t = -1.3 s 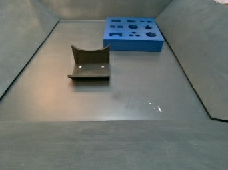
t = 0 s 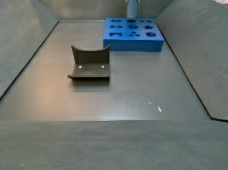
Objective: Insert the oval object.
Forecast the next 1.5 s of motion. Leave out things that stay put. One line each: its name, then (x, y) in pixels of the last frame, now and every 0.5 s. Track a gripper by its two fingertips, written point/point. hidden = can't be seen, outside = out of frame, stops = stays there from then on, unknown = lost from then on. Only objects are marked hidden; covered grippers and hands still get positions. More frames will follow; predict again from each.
light blue oval peg: (132, 6) (131, 10) (134, 11) (134, 16)
robot gripper: (126, 2)/(139, 2) (125, 6)/(138, 7) (129, 9)/(141, 9) (128, 14)/(140, 14)

